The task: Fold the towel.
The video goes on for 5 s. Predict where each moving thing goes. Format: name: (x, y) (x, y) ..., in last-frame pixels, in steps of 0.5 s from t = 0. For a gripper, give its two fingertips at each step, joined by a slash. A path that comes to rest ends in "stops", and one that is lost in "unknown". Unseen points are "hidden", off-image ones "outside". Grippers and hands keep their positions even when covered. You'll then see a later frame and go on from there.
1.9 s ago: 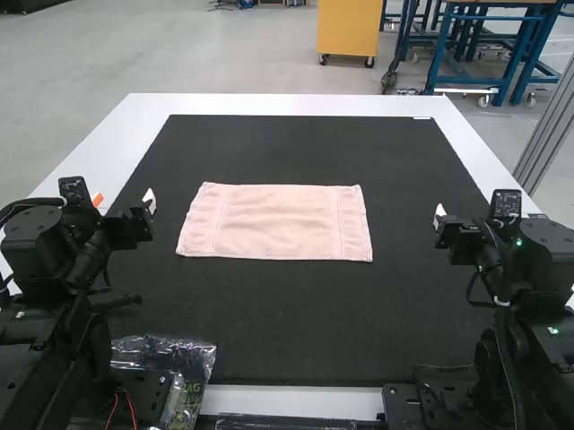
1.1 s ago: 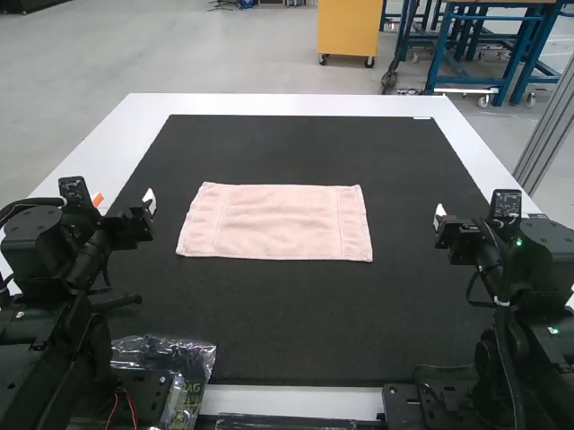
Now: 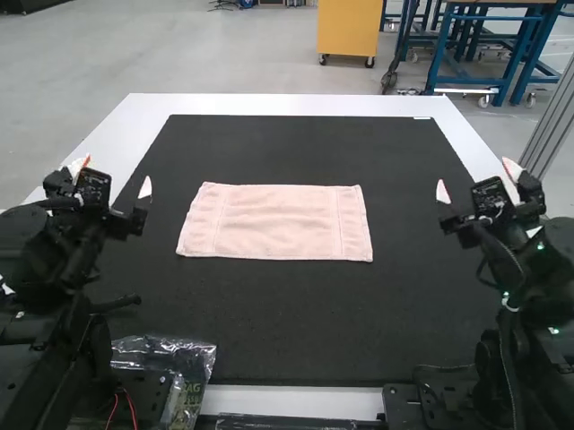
robot's left gripper: (88, 164)/(145, 181) (84, 107)/(141, 114) (129, 159)/(170, 155) (150, 192)/(186, 191) (162, 195)/(195, 197) (168, 198)/(200, 201) (178, 193)/(208, 197) (180, 198)/(210, 201) (200, 199)/(201, 199) (202, 195)/(202, 195) (193, 189)/(193, 189)
robot's right gripper: (445, 186)/(502, 163) (461, 106)/(519, 99) (460, 156)/(507, 160) (395, 178)/(433, 175) (373, 199)/(405, 194) (361, 206)/(391, 200) (352, 205)/(380, 199) (347, 204)/(375, 198) (357, 202)/(357, 202) (363, 198)/(363, 198) (365, 194)/(365, 194)

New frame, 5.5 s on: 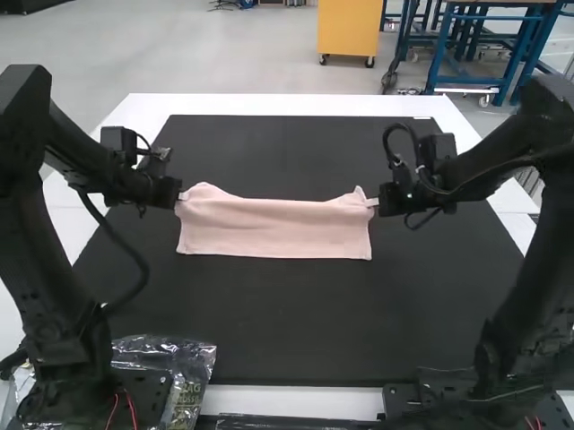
pink towel: (274, 225) (274, 232) (274, 238) (273, 239) (273, 239) (272, 238) (322, 229) (300, 231) (284, 233) (272, 234) (269, 234)
robot's left gripper: (184, 197)/(184, 197) (180, 208)/(180, 208) (163, 228)/(192, 231) (146, 207)/(181, 207) (146, 207)/(181, 206) (146, 207)/(181, 206) (146, 204)/(181, 203) (150, 202)/(185, 203) (151, 207)/(186, 208) (152, 207)/(187, 208) (137, 195)/(174, 196)
robot's right gripper: (368, 203)/(368, 203) (373, 223)/(373, 223) (363, 239)/(390, 233) (359, 228)/(386, 223) (353, 239)/(379, 233) (357, 244)/(357, 244) (401, 218)/(401, 218) (335, 214)/(335, 214) (284, 217)/(284, 217) (249, 224)/(252, 223) (224, 207)/(228, 206)

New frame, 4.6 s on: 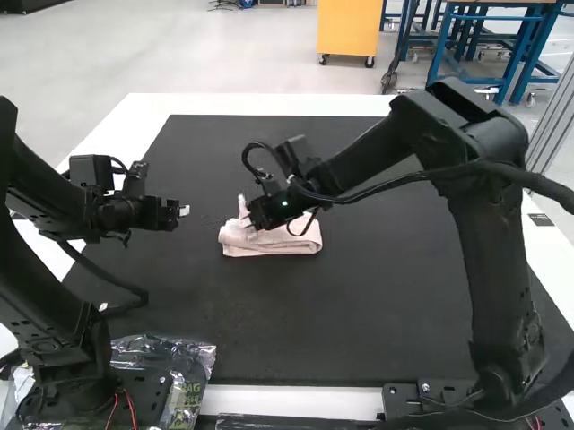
robot's left gripper: (152, 206)/(187, 208) (137, 195)/(173, 196) (143, 199)/(179, 199) (140, 194)/(177, 195) (135, 180)/(173, 179) (129, 63)/(175, 66) (31, 1)/(101, 10) outside/(77, 53) (67, 143)/(130, 145) (82, 201)/(136, 193) (83, 203)/(135, 192)
robot's right gripper: (237, 227)/(250, 221) (227, 193)/(227, 193) (247, 218)/(247, 218) (254, 226)/(254, 226) (259, 220)/(259, 220) outside outside (568, 32)/outside (450, 160)/(507, 156) (431, 212)/(480, 209) (432, 212)/(481, 209)

